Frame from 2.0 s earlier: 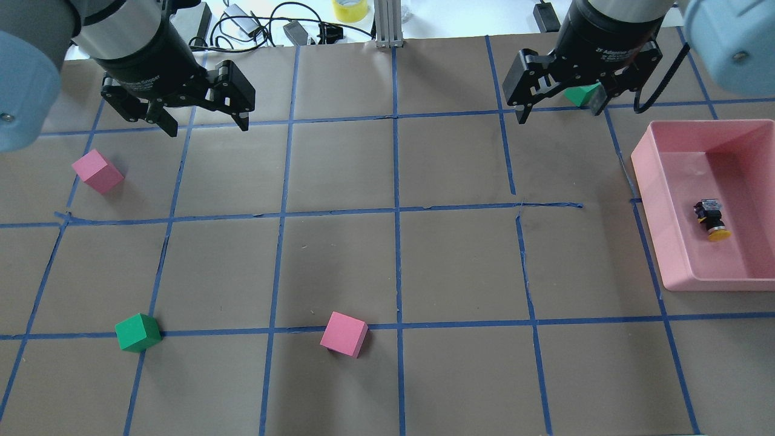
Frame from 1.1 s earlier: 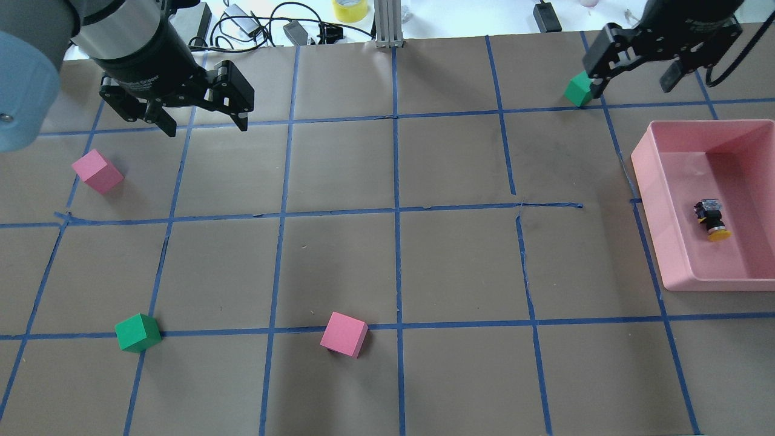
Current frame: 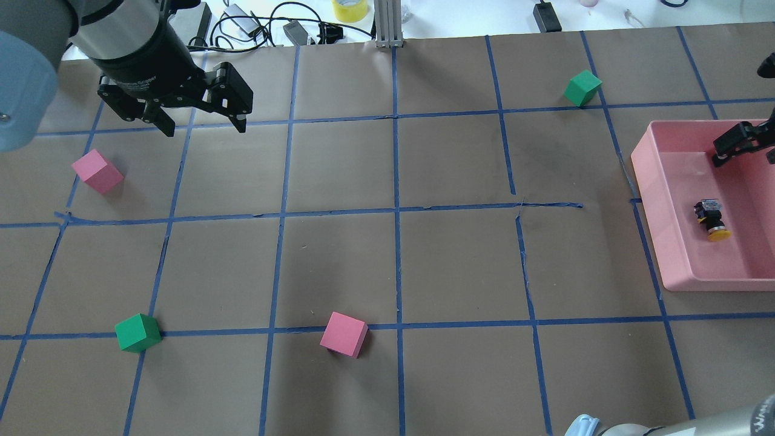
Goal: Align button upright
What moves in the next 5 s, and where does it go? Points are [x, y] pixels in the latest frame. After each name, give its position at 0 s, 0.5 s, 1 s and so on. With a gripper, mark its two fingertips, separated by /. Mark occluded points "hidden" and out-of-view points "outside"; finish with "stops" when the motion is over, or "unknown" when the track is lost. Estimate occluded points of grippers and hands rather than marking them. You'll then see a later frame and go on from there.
black button with yellow cap: [712, 219] [712, 219] [712, 219] [712, 219] [712, 219] [712, 219] [712, 219] [712, 219] [712, 219] [719, 216] [729, 199]
robot's right gripper: [717, 162]/[768, 160] [716, 174]/[764, 173] [714, 177]/[762, 176] [705, 182]/[752, 181] [692, 201]/[738, 201] [689, 205]/[734, 205] [686, 207]/[731, 208] [685, 209]/[729, 209] [687, 211]/[725, 210] [699, 210]/[718, 208] [723, 193]/[744, 192]

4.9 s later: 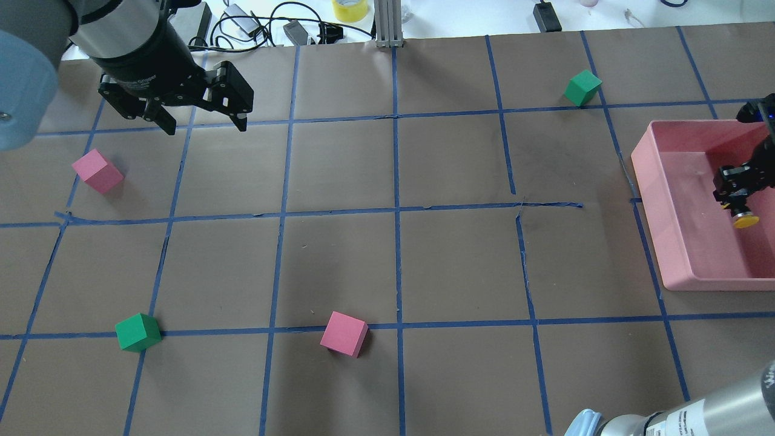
black button with yellow cap: [739, 206] [680, 163] [614, 127] [477, 149] [419, 175] [394, 200] [384, 211] stops
robot's left gripper: [176, 130]/[242, 126] [177, 130]/[242, 126] [176, 130]/[242, 126] [176, 129]/[241, 126] [176, 130]/[241, 126] [176, 131]/[241, 127] [176, 131]/[242, 127] [180, 138]/[244, 134] [179, 146]/[244, 142] stops
robot's right gripper: [718, 198]/[739, 196] [722, 148]/[744, 145] [591, 117]/[613, 114] [463, 140]/[485, 139] [409, 164]/[429, 165] [379, 190]/[397, 190] [375, 202]/[393, 202] [375, 202]/[393, 201] [378, 202]/[396, 202] [377, 203]/[397, 203] [363, 190]/[407, 190]

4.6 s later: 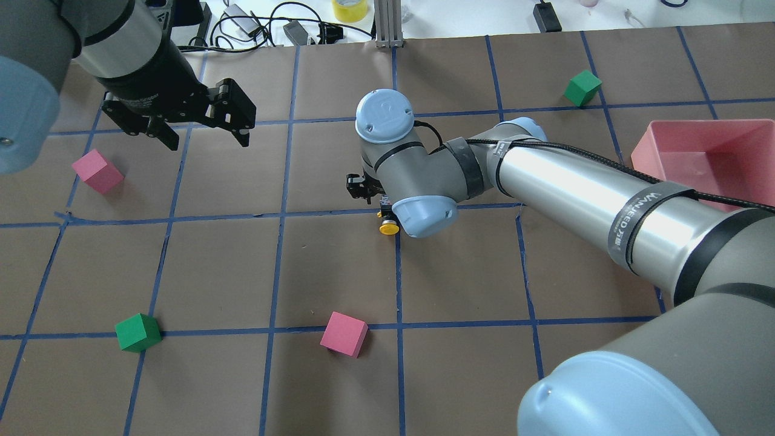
robot's left gripper: [180, 145]/[244, 141] [181, 148]/[246, 144] [192, 146]/[255, 141] [257, 154]/[312, 148] [303, 179]/[350, 172] [337, 196]/[381, 188] [359, 221]/[400, 211] [366, 227]/[406, 219] [372, 226]/[404, 223] [378, 217]/[397, 217] [363, 178]/[382, 177]
robot's right gripper: [372, 199]/[400, 199] [367, 184]/[411, 184] [447, 153]/[498, 150] [517, 138]/[578, 134] [539, 130]/[603, 125] [553, 129]/[618, 124] [547, 131]/[613, 126] [538, 134]/[603, 128] stops

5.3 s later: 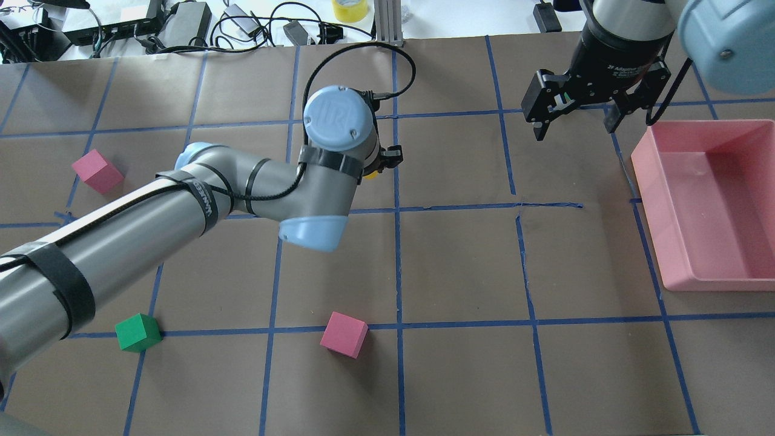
black button with yellow cap: [368, 162] [383, 163] [393, 176] [407, 189] [405, 198] [402, 202] stops
robot's left gripper: [358, 170]/[378, 167] [379, 175]/[396, 163] [392, 186]/[404, 169] [405, 198]/[416, 182] [404, 207]/[414, 191] [399, 211]/[410, 195] [383, 214]/[405, 183] [350, 188]/[380, 151] [290, 166]/[339, 135] [206, 143]/[270, 144] [188, 139]/[253, 150]

